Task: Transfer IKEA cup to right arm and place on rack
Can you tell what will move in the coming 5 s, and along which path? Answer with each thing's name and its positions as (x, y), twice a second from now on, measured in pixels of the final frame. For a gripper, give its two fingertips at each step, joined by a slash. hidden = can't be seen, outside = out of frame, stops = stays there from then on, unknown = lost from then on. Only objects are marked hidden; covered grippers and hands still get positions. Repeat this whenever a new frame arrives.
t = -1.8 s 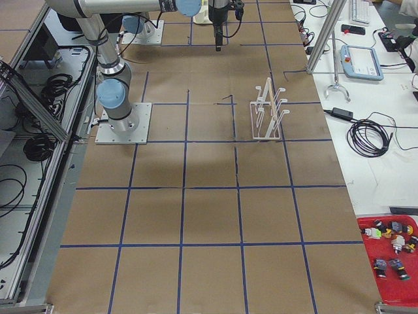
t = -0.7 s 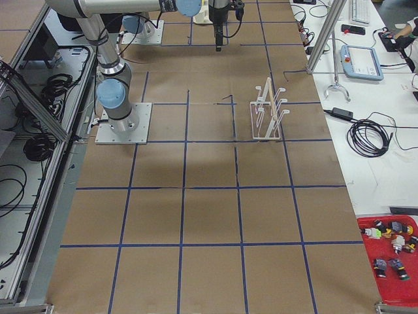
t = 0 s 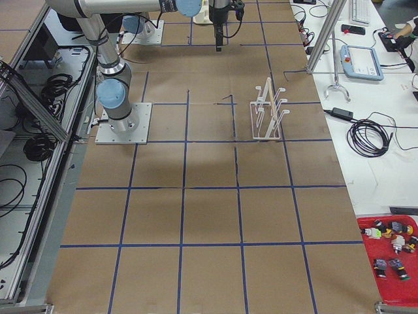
robot's left gripper: outside outside outside outside (221, 2)/(221, 9) (220, 8)/(221, 15) (220, 10)/(220, 16) (220, 12)/(220, 15) (222, 9)/(222, 10) outside outside
robot's right gripper: (218, 38)/(219, 51) (218, 38)/(219, 51) (217, 38)/(219, 51) (218, 38)/(219, 51) (217, 39)/(218, 52) (217, 39)/(218, 52) (214, 41)/(215, 54) (217, 42)/(215, 55) (227, 34)/(224, 49) (236, 25)/(230, 43) (239, 18)/(231, 36)

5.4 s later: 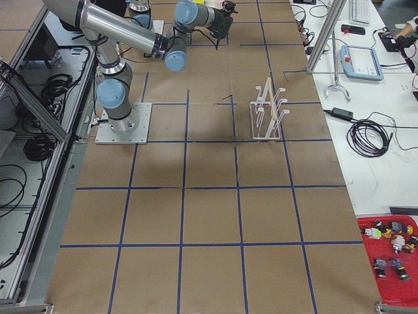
robot's left gripper: outside outside (255, 4)/(255, 4) (254, 14)/(253, 14) (246, 21)/(245, 21) (241, 25)/(241, 25) stops
robot's right gripper: (237, 14)/(228, 32) (237, 15)/(228, 33) (238, 19)/(228, 36) (239, 25)/(229, 41) (240, 26)/(230, 41) (245, 24)/(235, 39) (248, 23)/(238, 39) (252, 20)/(242, 36) (253, 19)/(243, 34) stops

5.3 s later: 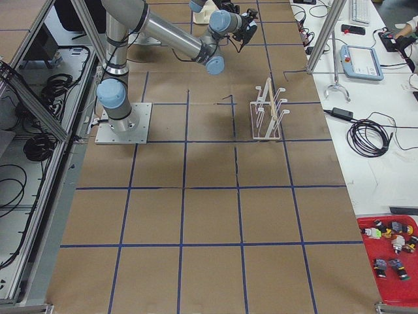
light blue cup: (250, 26) (250, 26) (250, 26) (250, 26) (252, 28) (258, 33) (270, 46) (281, 58) (285, 67) (289, 77) (288, 82)
robot's left gripper: (241, 24)/(241, 24) (241, 24)/(241, 24) (242, 23)/(241, 23) (246, 21)/(239, 23) (247, 15)/(236, 19) (249, 6)/(240, 9) outside/(254, 3) outside outside outside outside
robot's right gripper: (257, 19)/(247, 35) (257, 21)/(247, 36) (256, 22)/(249, 33) (256, 22)/(249, 33) (257, 21)/(250, 32) (265, 25)/(261, 38) (277, 39)/(277, 52) (287, 52)/(290, 63) (301, 65)/(305, 74) (299, 72)/(303, 81) (292, 76)/(296, 85)

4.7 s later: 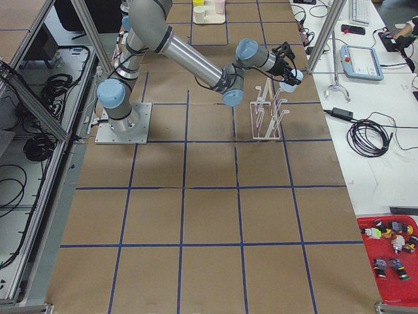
light blue cup: (291, 80) (286, 83) (282, 91) (280, 96) stops
white cup: (199, 14) (199, 14) (199, 14) (199, 14) (199, 14) (199, 14) (199, 13) (202, 10) (204, 6) hidden hidden
robot's left gripper: outside outside outside outside/(205, 2) (203, 7)/(203, 14) (200, 11)/(199, 18) (199, 14)/(199, 17) (201, 13)/(201, 14) (210, 0)/(209, 1) outside outside
robot's right gripper: (296, 74)/(300, 83) (290, 77)/(294, 86) (287, 75)/(293, 88) (289, 72)/(294, 86) (290, 54)/(297, 67) (284, 30)/(291, 43) (279, 20)/(286, 34) (277, 19)/(283, 34) (278, 16)/(279, 35) (277, 12)/(272, 32) (270, 10)/(263, 29)

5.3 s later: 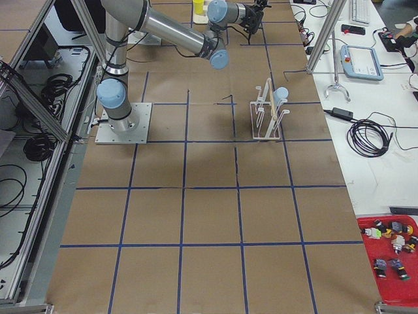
white cup: hidden hidden hidden (251, 2) (252, 6) (253, 10) (255, 13) stops
robot's left gripper: outside outside outside (252, 9)/(252, 9) (249, 12)/(249, 12) stops
robot's right gripper: (270, 9)/(262, 27) (270, 10)/(262, 29) (271, 11)/(262, 29) (270, 12)/(262, 30) (270, 14)/(261, 31) (269, 15)/(260, 32) (267, 14)/(258, 31) (264, 12)/(255, 29) (262, 11)/(254, 28) stops

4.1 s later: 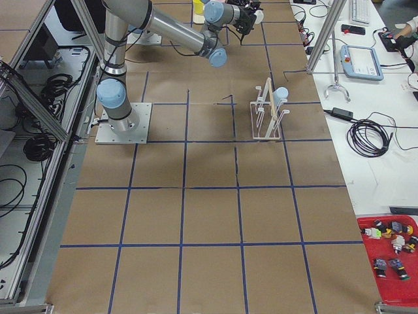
white cup: (256, 15) (256, 15) (256, 15) (256, 15) (256, 16) (256, 16) (257, 16) (260, 17) (267, 21) (281, 41) (290, 62)
robot's left gripper: (248, 14)/(248, 14) (248, 14)/(248, 14) (248, 14)/(248, 14) (248, 13)/(248, 13) (248, 13)/(248, 13) (250, 12)/(248, 13) (254, 9)/(242, 12) (254, 2)/(243, 5) (260, 1)/(250, 4) outside/(259, 5) outside
robot's right gripper: (262, 11)/(254, 28) (262, 10)/(253, 27) (261, 9)/(252, 25) (261, 9)/(252, 25) (260, 11)/(254, 23) (261, 10)/(254, 22) (261, 10)/(254, 22) (263, 9)/(256, 22) (271, 14)/(267, 28) (283, 32)/(284, 46) (294, 53)/(297, 64)

